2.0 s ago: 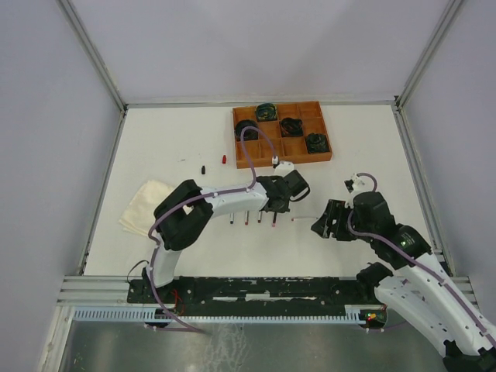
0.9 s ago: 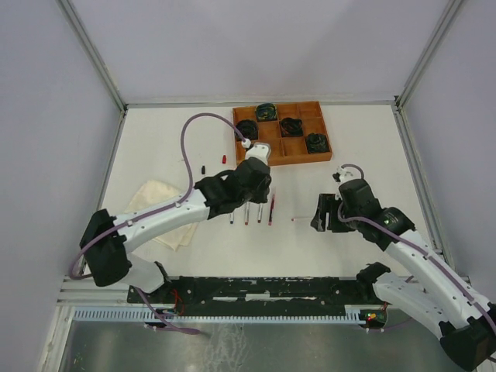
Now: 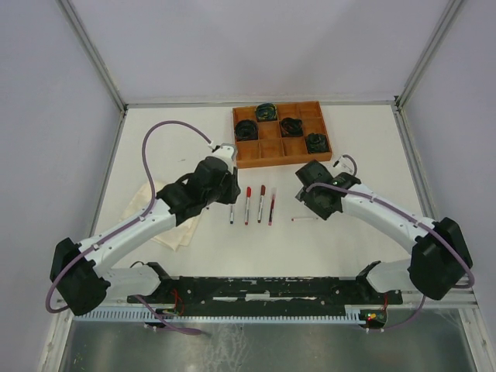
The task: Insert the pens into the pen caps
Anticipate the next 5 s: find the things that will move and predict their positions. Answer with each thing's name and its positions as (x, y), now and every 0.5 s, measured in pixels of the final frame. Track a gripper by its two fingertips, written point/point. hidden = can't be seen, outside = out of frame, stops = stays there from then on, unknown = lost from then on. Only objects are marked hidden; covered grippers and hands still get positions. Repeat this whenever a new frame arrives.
thin white pen with red tip: (305, 219) (305, 219) (304, 218) (304, 216) (305, 210) (290, 198) (255, 181) (242, 178) (239, 179) (235, 179) (226, 178)
robot's left gripper: (233, 189)/(238, 190) (223, 183)/(228, 184) (223, 184)/(227, 185) (225, 183)/(229, 184) (228, 184)/(232, 184) (238, 185)/(242, 187) (241, 184)/(247, 187) (241, 184)/(248, 187) (242, 185)/(246, 186) (242, 186)/(244, 186) (231, 185)/(232, 185)
robot's right gripper: (303, 200)/(318, 211) (305, 205)/(318, 217) (305, 209)/(313, 218) (306, 214)/(310, 217) (316, 215)/(317, 215) (285, 191)/(286, 191) (254, 173)/(254, 174) (243, 175)/(243, 175) (240, 176)/(240, 176) (239, 177)/(241, 177) (241, 182)/(249, 182)

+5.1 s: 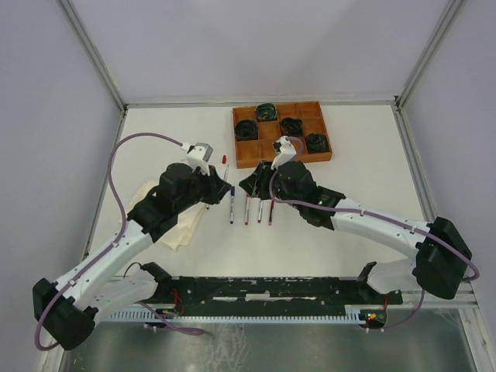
thin white pen with red tip: (226, 177) (205, 186) (197, 190) (196, 190) (196, 190) (196, 190) (196, 190) (196, 190) (197, 191) stops
red pen cap: (224, 160) hidden hidden hidden hidden hidden hidden hidden hidden (299, 229) (299, 231)
robot's left gripper: (228, 185)/(230, 185) (206, 193)/(208, 194) (200, 198)/(201, 198) stops
robot's right gripper: (241, 182)/(250, 182) (229, 181)/(240, 179) (216, 172)/(228, 170) (219, 160)/(230, 160) (222, 161)/(232, 160) (222, 158)/(228, 157) (225, 158)/(226, 158) (223, 162)/(225, 162) (264, 179)/(266, 179) (298, 215)/(300, 215) (296, 228)/(298, 228)

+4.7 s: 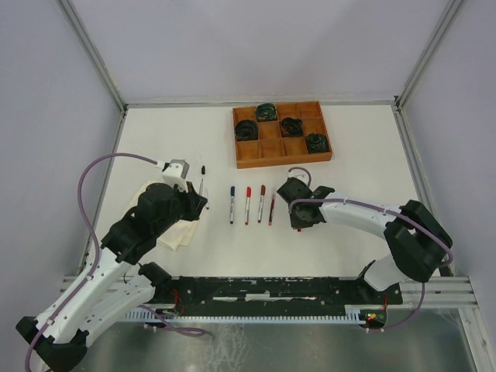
thin white pen with red tip: (201, 191) (200, 191) (199, 191) (198, 190) (193, 189) stops
red pen cap: (299, 229) (298, 232) (298, 233) (296, 234) (289, 235) (283, 240) (283, 241) hidden hidden hidden (281, 239)
robot's left gripper: (203, 199)/(205, 199) (203, 199)/(205, 199) (202, 198)/(204, 198) (202, 198)/(204, 198) (197, 196)/(198, 196) stops
robot's right gripper: (298, 225)/(299, 225) (295, 230)/(300, 229) (293, 231)/(299, 230) (296, 232)/(298, 231) (285, 234)/(286, 232) (280, 241)/(281, 237) (277, 241)/(280, 232) (270, 245)/(282, 235) (268, 253)/(284, 244) (269, 248)/(286, 239) (273, 240)/(286, 234)

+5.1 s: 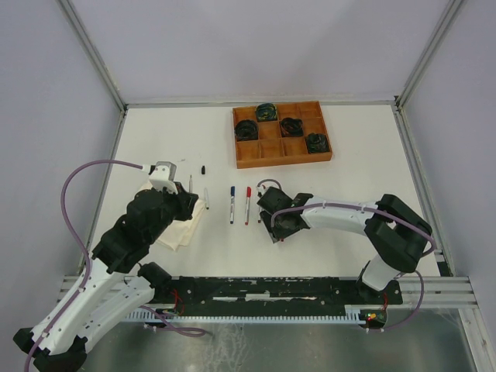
thin white pen with red tip: (191, 188) (191, 188) (191, 188) (196, 189) (214, 194) (241, 203) (263, 210) stops
red pen cap: (281, 239) (282, 237) (281, 237) hidden hidden hidden (277, 193) (272, 191) (269, 192) stops
robot's left gripper: (194, 195)/(196, 195) (194, 195)/(196, 195) (194, 195)/(196, 195) (194, 195)/(196, 195) (220, 198)/(221, 198) (250, 209)/(252, 210) (268, 218)/(269, 219) stops
robot's right gripper: (274, 239)/(285, 233) (278, 235)/(283, 233) (279, 232)/(281, 231) (285, 231)/(286, 230) (278, 213)/(280, 213) (279, 196)/(280, 196) (278, 184)/(279, 184) (273, 183)/(274, 183) (269, 185)/(270, 185) stops

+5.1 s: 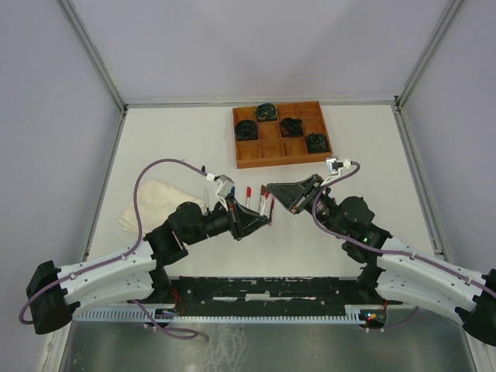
thin white pen with red tip: (263, 208) (263, 208) (262, 209) (263, 209) (265, 209) (266, 209) (264, 212) (263, 214) (263, 201) (261, 192) (262, 191)
red pen cap: (267, 194) (266, 195) (266, 197) (267, 196) (269, 196) (269, 196) (268, 199) (267, 202) (266, 188) (264, 178) (264, 177)
robot's left gripper: (267, 217)/(268, 218) (267, 217)/(268, 218) (267, 217)/(268, 218) (267, 215)/(268, 216) (269, 211)/(270, 212) (269, 212)/(270, 213) (269, 214)/(270, 215) (266, 220)/(267, 221) (271, 212)/(272, 214) (268, 196)/(269, 198) (270, 198)/(270, 200)
robot's right gripper: (268, 185)/(269, 185) (268, 185)/(269, 185) (265, 189)/(266, 189) (265, 189)/(266, 189) (268, 187)/(268, 186) (269, 190)/(269, 190) (267, 194)/(267, 194) (265, 201)/(265, 200) (268, 195)/(270, 194) (274, 206)/(282, 200) (267, 177)/(282, 169)

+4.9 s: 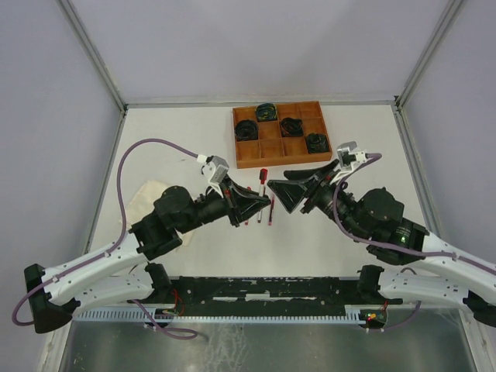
thin white pen with red tip: (261, 191) (269, 198) (267, 198) (267, 196) (267, 196) (265, 202) (262, 212) (259, 217) (259, 219) (260, 217) (262, 213)
red pen cap: (263, 176) (272, 184) (269, 186) (270, 183) (270, 184) (270, 190) (267, 199) (264, 207) (265, 209) (266, 207) (267, 202)
robot's left gripper: (269, 198)/(270, 199) (274, 204)/(275, 205) (274, 204)/(274, 205) (273, 201)/(274, 203) (273, 198)/(274, 199) (271, 205)/(272, 207) (266, 213)/(267, 214) (262, 221)/(263, 222) (261, 223)/(262, 225) (266, 214)/(267, 216) (269, 212)/(269, 213)
robot's right gripper: (269, 180)/(284, 172) (257, 168)/(273, 161) (261, 171)/(270, 168) (263, 173)/(265, 172) (265, 171)/(267, 170) (263, 181)/(265, 181) (261, 191)/(263, 191) (256, 200)/(257, 200) (257, 205)/(259, 205) (258, 195)/(260, 195) (260, 193)/(263, 192)

